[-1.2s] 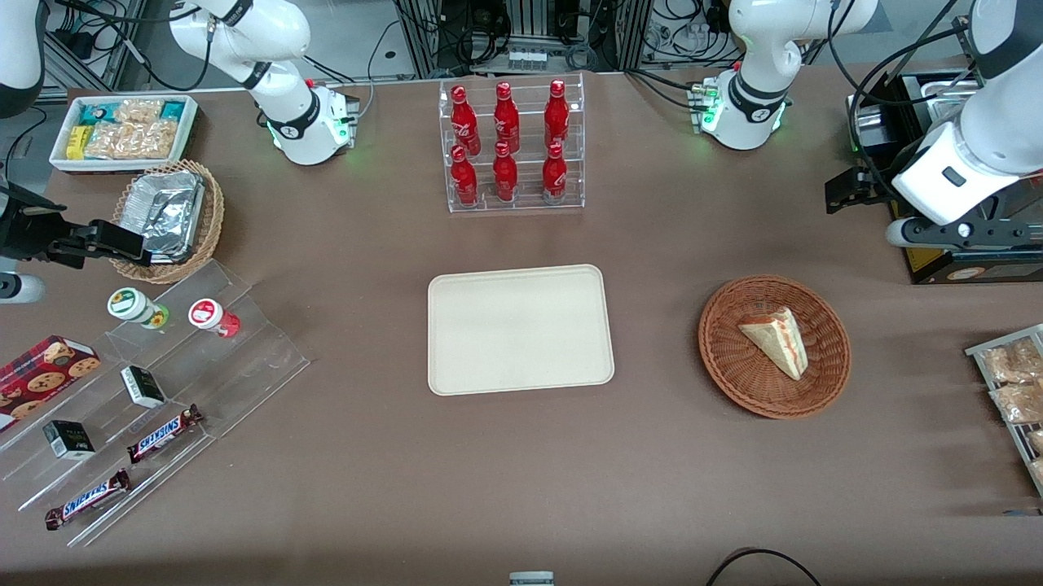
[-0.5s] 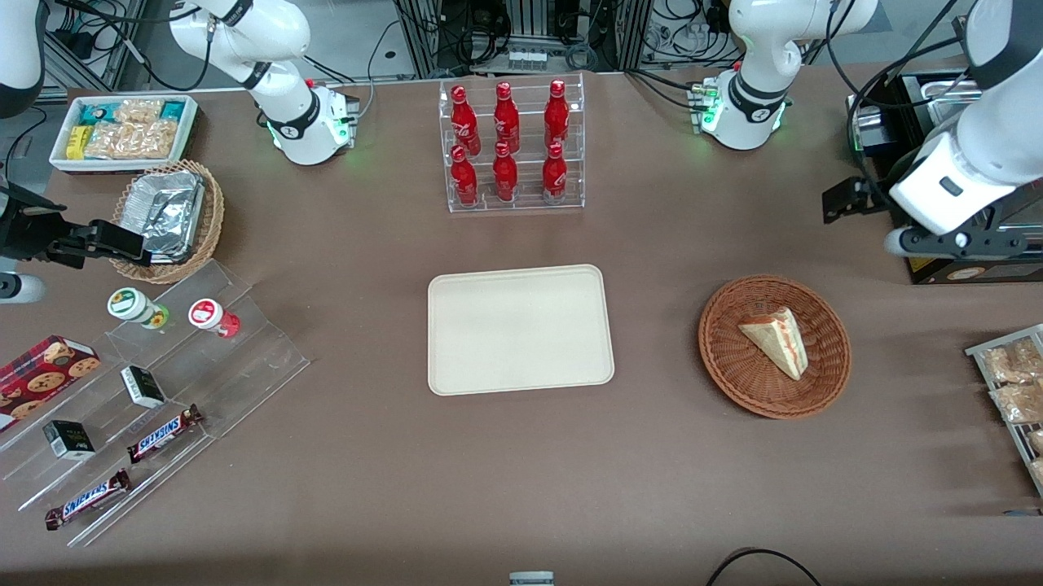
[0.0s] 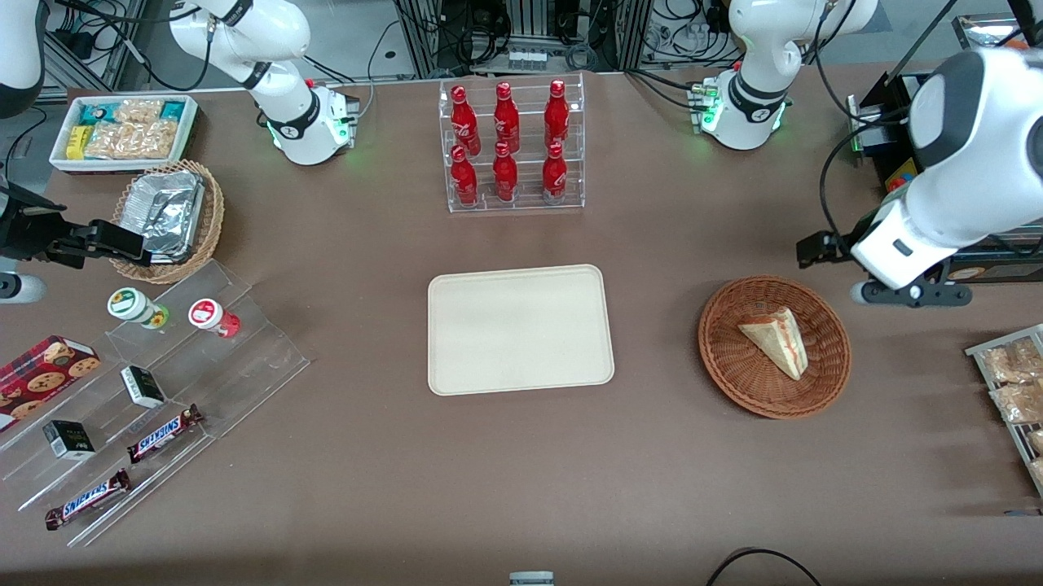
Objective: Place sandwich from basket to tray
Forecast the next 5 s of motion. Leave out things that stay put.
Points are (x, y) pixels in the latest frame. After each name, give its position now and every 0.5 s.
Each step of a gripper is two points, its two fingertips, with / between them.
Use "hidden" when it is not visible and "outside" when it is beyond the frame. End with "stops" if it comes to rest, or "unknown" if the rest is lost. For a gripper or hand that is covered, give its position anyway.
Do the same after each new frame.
triangular sandwich: (779, 340) (779, 340) (779, 340) (779, 340) (779, 340) (779, 340) (769, 340) (755, 339) (690, 336) (606, 332) (536, 329)
gripper: (804, 263)/(862, 264) (792, 293)/(844, 292) (786, 308)/(833, 297) (781, 331)/(816, 305) (771, 340)/(801, 312) (764, 341)/(792, 314) (769, 334)/(780, 324) (765, 322)/(771, 318) (693, 312)/(700, 309) (594, 304)/(602, 302) (536, 306)/(544, 305)

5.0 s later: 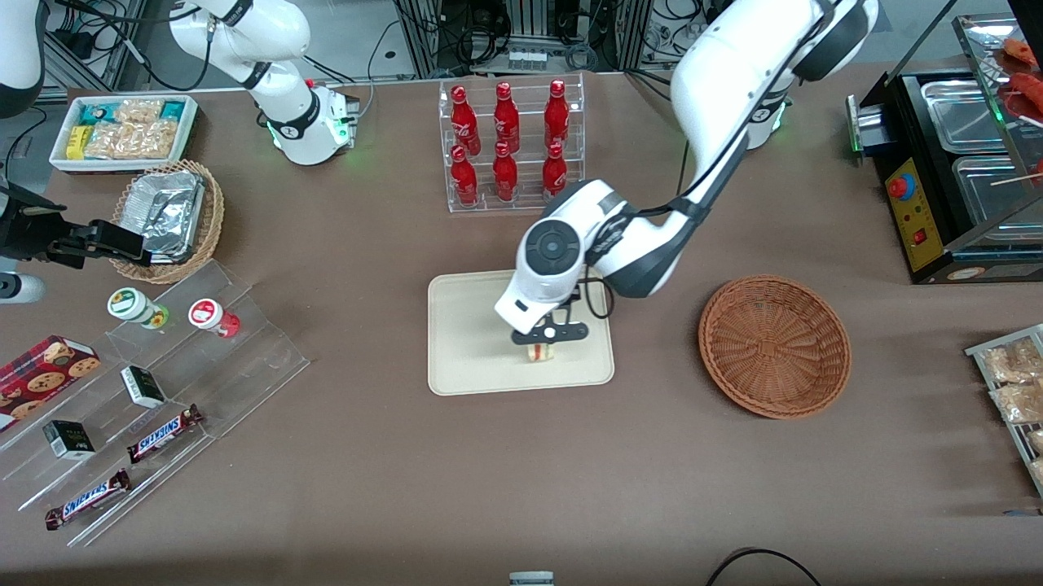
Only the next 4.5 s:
gripper: (539, 306)/(547, 305) (520, 313)/(527, 312) (517, 309)/(524, 308) (512, 312)/(529, 309) (494, 316)/(537, 308) (506, 315)/(555, 304) (572, 336)/(625, 322) (684, 331)/(742, 326) (767, 305)/(828, 305) (808, 257)/(871, 261)

